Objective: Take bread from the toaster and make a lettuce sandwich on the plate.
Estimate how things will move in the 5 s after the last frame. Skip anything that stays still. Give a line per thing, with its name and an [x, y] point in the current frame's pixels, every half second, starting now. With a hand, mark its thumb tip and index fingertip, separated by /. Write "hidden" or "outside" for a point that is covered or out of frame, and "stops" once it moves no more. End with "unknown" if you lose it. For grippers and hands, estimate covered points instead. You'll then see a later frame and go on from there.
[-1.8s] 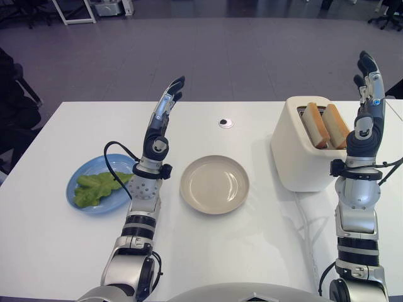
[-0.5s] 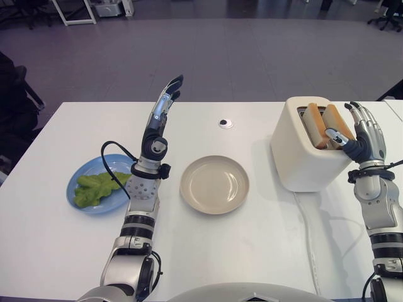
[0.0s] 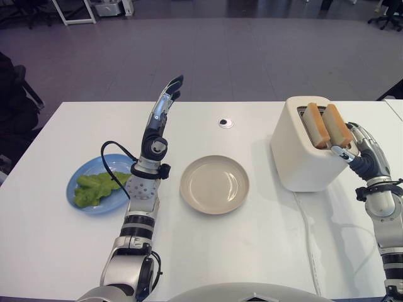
slice of white bread: [334, 132] [334, 131] [339, 124] [357, 81] [303, 120] [249, 159] [207, 192] [208, 194] [208, 194] [207, 197] [205, 199]
green lettuce leaf: [101, 187] [101, 187] [101, 187] [101, 187] [101, 187] [101, 187] [100, 188] [107, 175] [157, 155] [201, 174] [218, 187]
beige plate: [215, 184] [215, 184] [215, 184] [215, 184] [213, 188] [211, 192] [210, 195] [210, 195] [210, 195] [209, 197] [207, 199]
left robot hand: [159, 147]/[181, 76] [159, 147]/[182, 77] [159, 148]/[183, 78] [153, 145]/[174, 75] [140, 162]/[152, 109] [127, 179]/[130, 142] [112, 193]/[112, 169] [114, 177]/[118, 160] [158, 160]/[161, 146] [197, 185]/[203, 174] [212, 200]/[218, 190]
right robot hand: [332, 148]/[347, 125] [335, 138]/[346, 123] [344, 130]/[351, 116] [380, 79]/[388, 65] [324, 113]/[328, 102] [268, 147]/[268, 138] [223, 174]/[218, 160] [226, 171]/[217, 148] [253, 151]/[239, 116] [285, 139]/[264, 98] [304, 134]/[280, 91]

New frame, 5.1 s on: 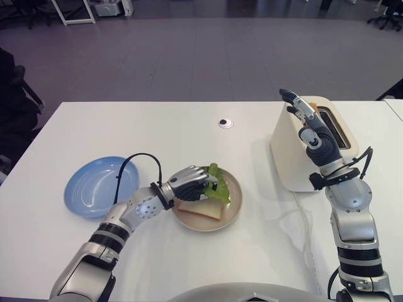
slice of white bread: [314, 131] [314, 131] [314, 131] [314, 129] [317, 123] [321, 103] [284, 101] [211, 162] [201, 186] [200, 194] [201, 194]
green lettuce leaf: [215, 184] [213, 194] [207, 189] [208, 187] stops
left robot hand: [208, 196]/[215, 187] [210, 209]/[216, 200] [203, 220]/[210, 195] [198, 212]/[212, 179] [192, 203]/[211, 162] [179, 186]/[199, 138] [148, 179]/[181, 122] [136, 221]/[194, 167] [173, 219]/[207, 182] [188, 211]/[205, 184] [184, 206]/[203, 178]
right robot hand: [305, 133]/[280, 91] [319, 125]/[312, 84] [324, 125]/[343, 90] [318, 132]/[332, 110] [321, 129]/[331, 117] [335, 104]/[347, 94] [307, 101]/[319, 88] [228, 157]/[234, 145] [215, 180]/[219, 169] [215, 184]/[224, 172] [249, 155]/[248, 126]

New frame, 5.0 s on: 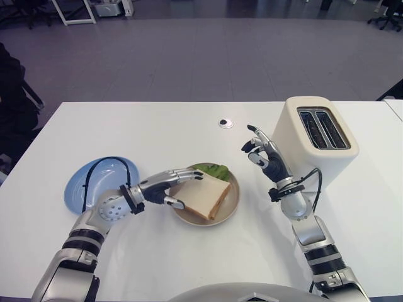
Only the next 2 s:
slice of white bread: [203, 193] [203, 193] [206, 180] [209, 168] [213, 155]
slice of white bread: [201, 194] [201, 195] [205, 181] [208, 167] [212, 153]
green lettuce leaf: [210, 186] [209, 186] [212, 173] [216, 160] [219, 147]
beige plate: [205, 194] [204, 194] [208, 181] [212, 168] [215, 155]
left robot hand: [184, 206]/[203, 178] [178, 200]/[193, 191] [159, 187]/[188, 163] [140, 173]/[183, 136] [121, 160]/[179, 108]
right robot hand: [249, 155]/[248, 126] [241, 201]/[234, 193] [259, 184]/[248, 162] [277, 167]/[263, 131] [296, 150]/[277, 101]

